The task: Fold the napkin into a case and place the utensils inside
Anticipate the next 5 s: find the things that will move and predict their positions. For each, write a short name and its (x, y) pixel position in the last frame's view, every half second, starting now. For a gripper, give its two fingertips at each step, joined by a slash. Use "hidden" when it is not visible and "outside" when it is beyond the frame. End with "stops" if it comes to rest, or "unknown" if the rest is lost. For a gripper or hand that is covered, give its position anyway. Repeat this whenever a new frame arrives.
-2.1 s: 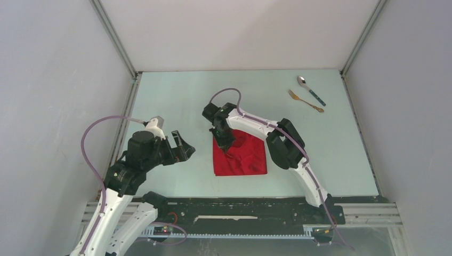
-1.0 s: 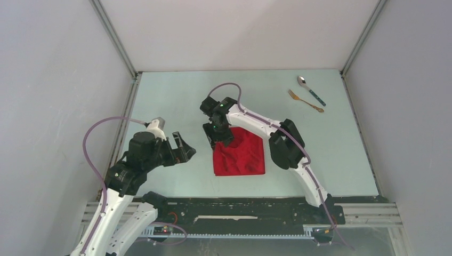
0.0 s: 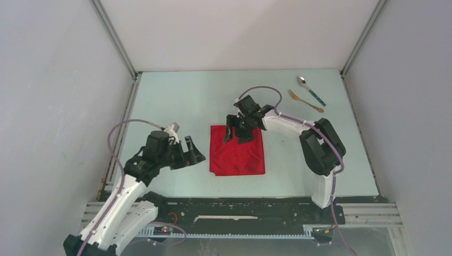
red cloth napkin: (237, 151) (238, 150) (240, 149) (241, 148) (248, 131) (245, 119) (242, 117) (242, 117) (242, 117) (236, 129) (229, 142)
robot's left gripper: (188, 162)/(204, 157) (195, 161)/(209, 156) (196, 160)/(210, 155) (196, 159)/(211, 154) (197, 158)/(211, 152) (204, 146)/(219, 139) (214, 132)/(227, 124) (215, 139)/(226, 131) (222, 137)/(226, 134) (223, 144)/(223, 144) (209, 166)/(209, 166)
robot's right gripper: (226, 142)/(238, 143) (258, 173)/(271, 176) (256, 168)/(264, 171) (268, 164)/(268, 164) (279, 129)/(279, 129) (265, 102)/(265, 102) (269, 95)/(280, 93) (267, 121)/(275, 125) (269, 119)/(276, 123) (270, 125)/(278, 129) (259, 149)/(267, 151)

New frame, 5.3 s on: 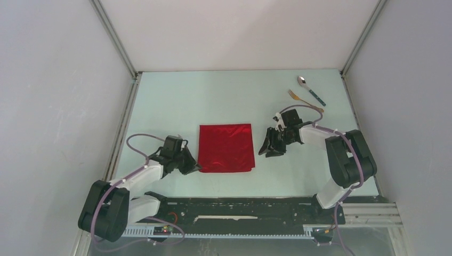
robot's left gripper: (201, 167)/(201, 167) (202, 168)/(202, 168) (204, 169)/(205, 169) (192, 175)/(203, 168) (193, 174)/(202, 168) (193, 174)/(202, 168) (193, 174)/(203, 168) (195, 174)/(205, 168) (201, 175)/(206, 171) (204, 174)/(208, 171) (205, 173)/(206, 173)
robot's right gripper: (259, 153)/(265, 155) (253, 162)/(254, 162) (257, 162)/(259, 163) (252, 167)/(257, 169) (248, 167)/(251, 169) (248, 168)/(252, 171) (249, 169)/(249, 169) stops

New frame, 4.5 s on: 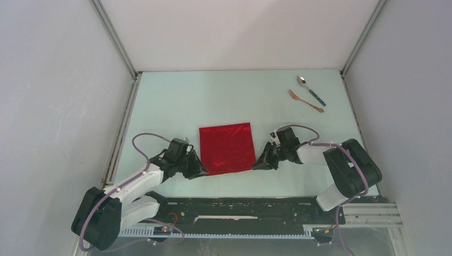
robot's left gripper: (204, 174)/(208, 172) (205, 173)/(206, 172) (205, 164)/(205, 164) (202, 171)/(202, 171) (202, 170)/(202, 170) (196, 175)/(203, 171) (205, 168)/(206, 168) (206, 169)/(207, 169) (206, 169)/(207, 168) (207, 169)/(207, 168) (203, 169)/(207, 167)
robot's right gripper: (252, 167)/(252, 167) (252, 167)/(252, 167) (251, 159)/(251, 159) (251, 167)/(251, 167) (251, 167)/(251, 167) (253, 166)/(259, 169) (238, 155)/(244, 158) (214, 133)/(221, 137) (192, 137)/(198, 141) (189, 119)/(194, 124) (219, 104)/(225, 110)

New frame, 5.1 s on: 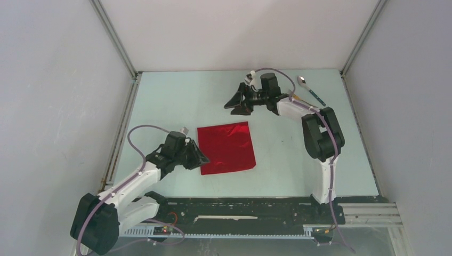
robot's left gripper: (205, 163)/(209, 161) (206, 169)/(208, 168) (204, 166)/(211, 162) (198, 172)/(205, 168) (202, 172)/(205, 170) (205, 171)/(207, 170) (198, 175)/(204, 171) (196, 176)/(203, 172) (196, 176)/(203, 172) (196, 176)/(203, 172) (198, 173)/(202, 171)
robot's right gripper: (225, 108)/(230, 113) (225, 123)/(230, 128) (237, 114)/(243, 120) (251, 148)/(259, 152) (250, 160)/(255, 163) (251, 160)/(259, 163) (252, 163)/(256, 165) (253, 164)/(253, 164) (252, 163)/(254, 164) (252, 165)/(252, 165) (244, 160)/(244, 160)

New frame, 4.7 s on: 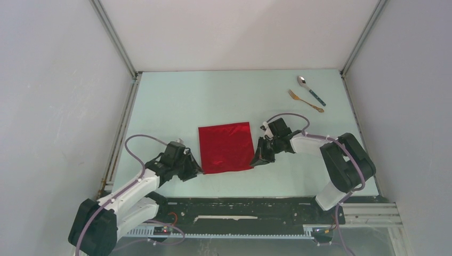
robot's left gripper: (196, 175)/(203, 171) (199, 172)/(203, 170) (201, 171)/(203, 170) (201, 171)/(203, 170) (201, 172)/(203, 171) (201, 172)/(203, 171) (199, 173)/(202, 172) (195, 171)/(201, 167) (208, 163)/(211, 161) (208, 166)/(210, 165) (205, 166)/(208, 164)
robot's right gripper: (250, 165)/(250, 165) (232, 152)/(232, 152) (211, 139)/(211, 139) (203, 133)/(203, 133) (202, 131)/(202, 131) (202, 129)/(202, 129) (203, 129)/(203, 129) (205, 127)/(209, 128) (223, 123)/(228, 125) (234, 120)/(239, 124) (243, 116)/(250, 119)

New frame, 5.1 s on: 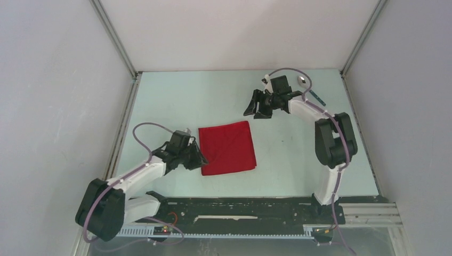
robot's left gripper: (203, 164)/(208, 162) (196, 165)/(202, 162) (204, 168)/(206, 167) (211, 170)/(214, 168) (180, 156)/(189, 149) (154, 150)/(165, 140) (154, 153)/(165, 143) (154, 153)/(165, 143) (154, 153)/(166, 143) (181, 163)/(192, 151) (199, 157)/(206, 144)
robot's right gripper: (244, 115)/(253, 117) (249, 164)/(260, 166) (251, 164)/(260, 166) (249, 164)/(259, 166) (218, 167)/(225, 164) (213, 173)/(218, 171) (214, 174)/(219, 171) (214, 175)/(220, 170) (219, 170)/(219, 170) stops

